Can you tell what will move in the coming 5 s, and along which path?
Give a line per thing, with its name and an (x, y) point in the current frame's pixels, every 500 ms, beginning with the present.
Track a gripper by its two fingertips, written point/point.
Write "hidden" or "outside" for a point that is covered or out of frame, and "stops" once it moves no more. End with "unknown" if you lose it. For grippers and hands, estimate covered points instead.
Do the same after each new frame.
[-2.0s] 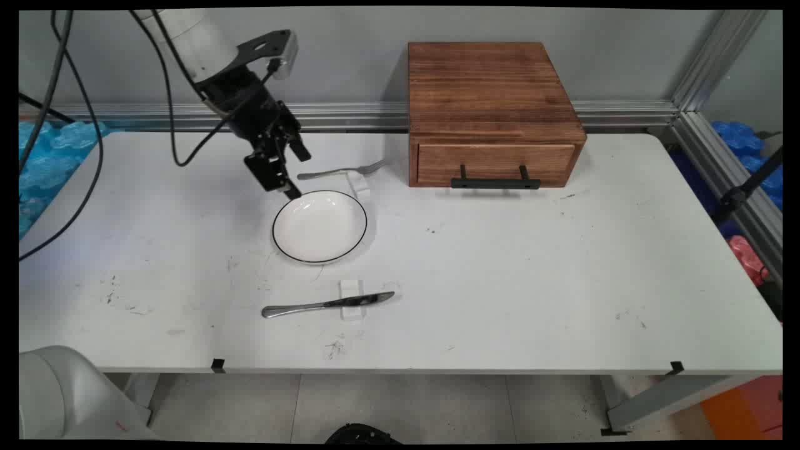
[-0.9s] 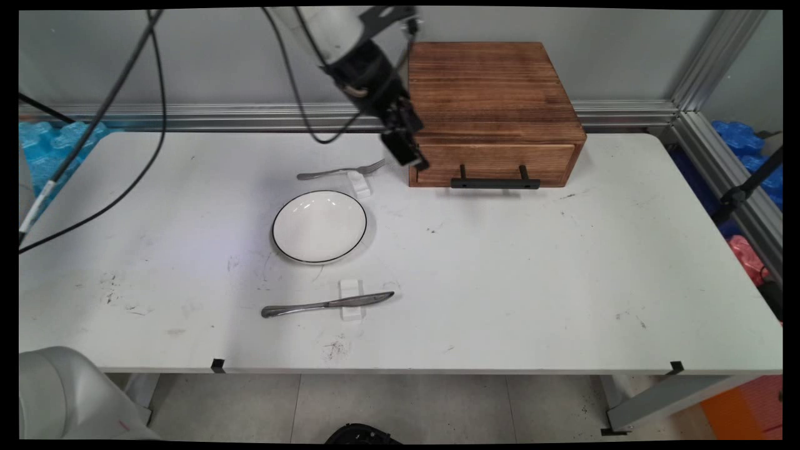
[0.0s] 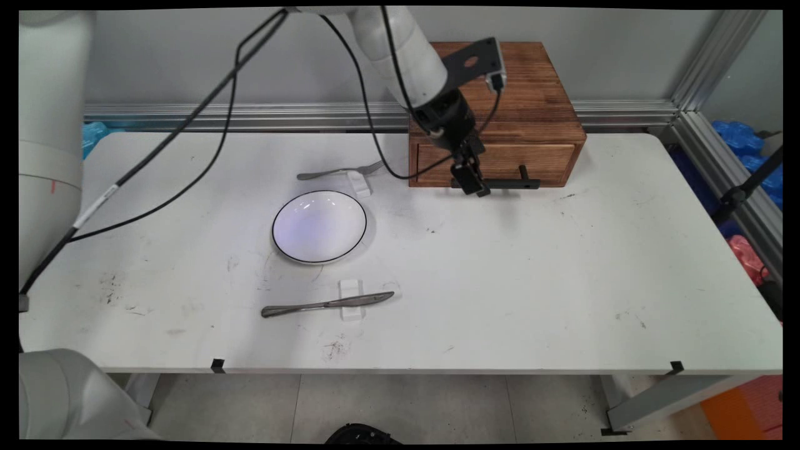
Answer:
wooden drawer with black handle: (485, 122) (485, 122) (485, 122) (485, 122) (485, 122) (485, 122) (485, 126) (486, 129) (487, 134) (488, 140) (491, 149)
black robot gripper: (482, 194)/(480, 153) (495, 205)/(490, 164) (496, 207)/(492, 167) (497, 210)/(494, 171) (495, 214)/(491, 175) (494, 218)/(490, 179) (494, 223)/(490, 183) (496, 231)/(492, 190) (497, 238)/(493, 197) (497, 246)/(494, 205) (496, 259)/(492, 216)

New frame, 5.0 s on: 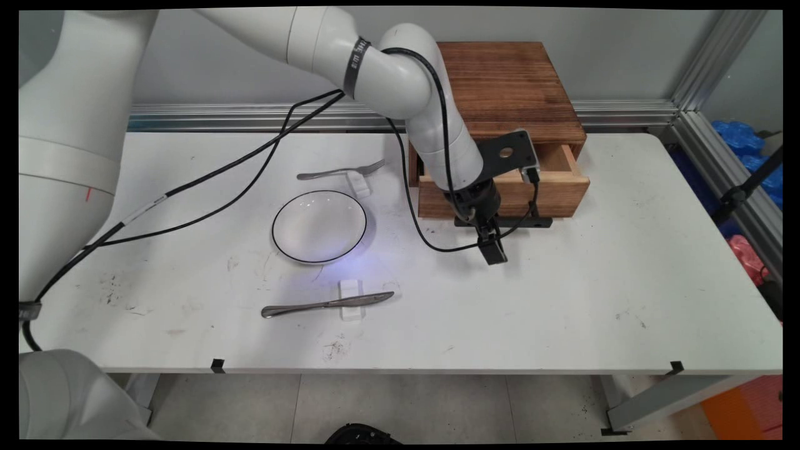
wooden drawer with black handle: (491, 149) (493, 158) (495, 168) (497, 177) (499, 186) (501, 193) (502, 198) (504, 202) (505, 207) (506, 211) (507, 215)
black robot gripper: (496, 259)/(492, 216) (497, 273)/(492, 230) (498, 288)/(493, 243) (499, 302)/(494, 256) (500, 317)/(495, 269) (497, 328)/(492, 278) (495, 339)/(490, 286) (497, 347)/(492, 293) (499, 354)/(494, 299) (499, 361)/(494, 305) (500, 368)/(495, 312)

